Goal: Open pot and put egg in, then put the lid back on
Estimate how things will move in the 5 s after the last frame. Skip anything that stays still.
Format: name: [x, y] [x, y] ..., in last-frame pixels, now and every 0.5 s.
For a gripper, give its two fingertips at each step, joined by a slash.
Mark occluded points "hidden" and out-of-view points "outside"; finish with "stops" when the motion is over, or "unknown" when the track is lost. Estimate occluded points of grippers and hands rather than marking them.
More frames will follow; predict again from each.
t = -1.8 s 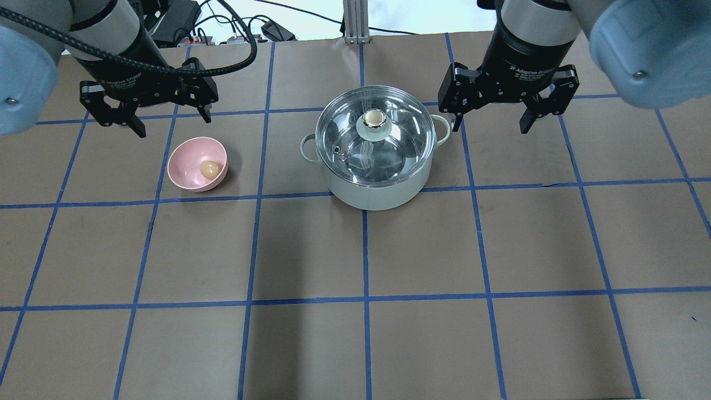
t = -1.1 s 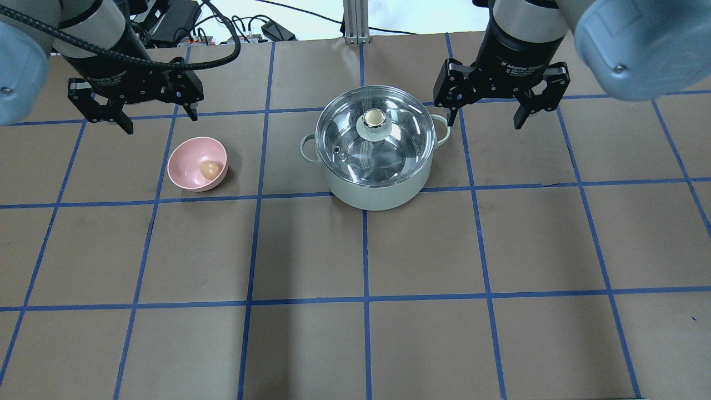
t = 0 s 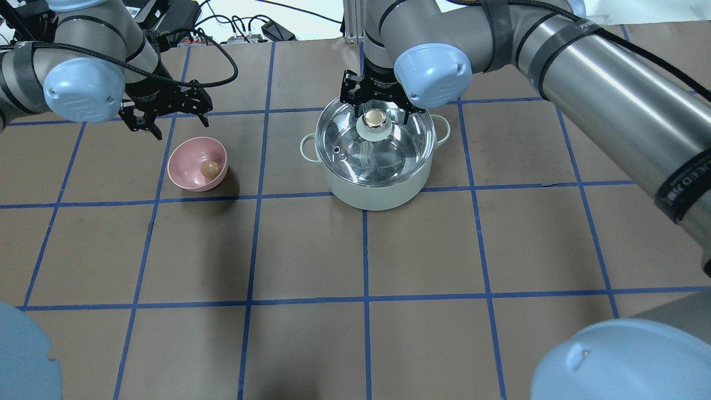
glass pot lid: [375, 136] [375, 136] [375, 136] [403, 132] [460, 123] [512, 122] [543, 144] [545, 146] stops
robot's left gripper: [163, 136]/[205, 125] [171, 147]/[212, 135] [174, 148]/[214, 140] [176, 153]/[214, 147] [179, 163]/[216, 160] [179, 164]/[216, 163] [175, 167]/[212, 162] [179, 170]/[216, 160] [183, 173]/[219, 162] [186, 178]/[222, 166] [193, 178]/[217, 170]
robot's right gripper: [360, 114]/[404, 121] [357, 116]/[399, 122] [364, 119]/[390, 123] [366, 114]/[389, 117] [405, 91]/[433, 94] [506, 93]/[541, 97] [525, 113]/[563, 117] stops

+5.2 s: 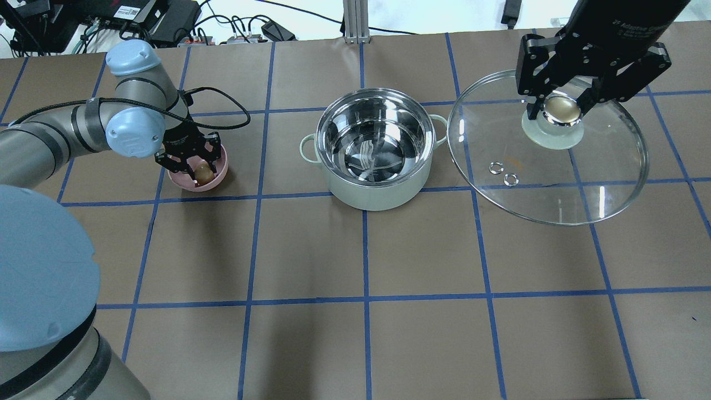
glass pot lid: [549, 148] [549, 148] [549, 148] [550, 149] [550, 151] [550, 151] [550, 151] [552, 152] [553, 153] [539, 149] [461, 126]
brown egg: [203, 173] [201, 170] [201, 153] [202, 123] [233, 94] [310, 90] [348, 118] [358, 139] [365, 148] [362, 157] [351, 150]
robot's left gripper: [196, 177]/[214, 171] [195, 175]/[213, 169] [183, 161]/[202, 155] [168, 135]/[190, 130] [223, 95]/[247, 90] [298, 89]/[321, 84] [339, 116]/[360, 112] [349, 141]/[369, 137] [354, 145]/[378, 141] [318, 134]/[361, 125] [196, 119]/[248, 102]
robot's right gripper: [530, 115]/[568, 119] [529, 115]/[568, 119] [529, 116]/[567, 119] [530, 117]/[568, 120] [531, 119]/[570, 122] [531, 119]/[570, 122] [531, 119]/[570, 122] [534, 120]/[573, 122] [534, 121]/[573, 124] [533, 120]/[571, 123] [491, 96]/[524, 98]

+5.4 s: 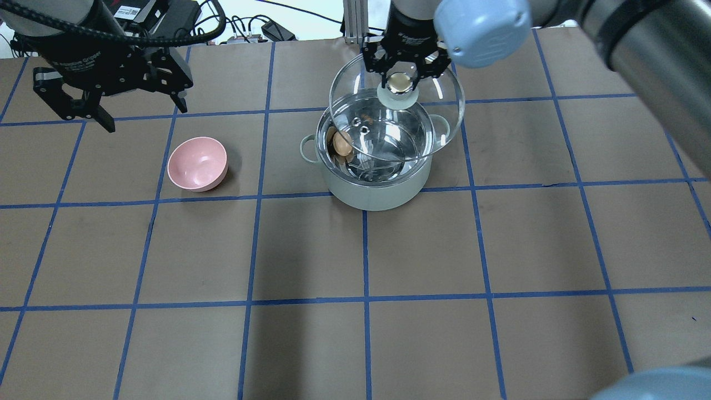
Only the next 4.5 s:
glass pot lid: [397, 107] [381, 120] [374, 131] [375, 134] stops
robot's right gripper: [386, 84]/[412, 87] [360, 102]/[384, 104] [363, 112]/[386, 113] [363, 116]/[387, 117] [363, 117]/[386, 119] [363, 119]/[386, 121] [364, 123]/[387, 124] [355, 117]/[395, 119] [368, 96]/[419, 100] [455, 116]/[516, 121]

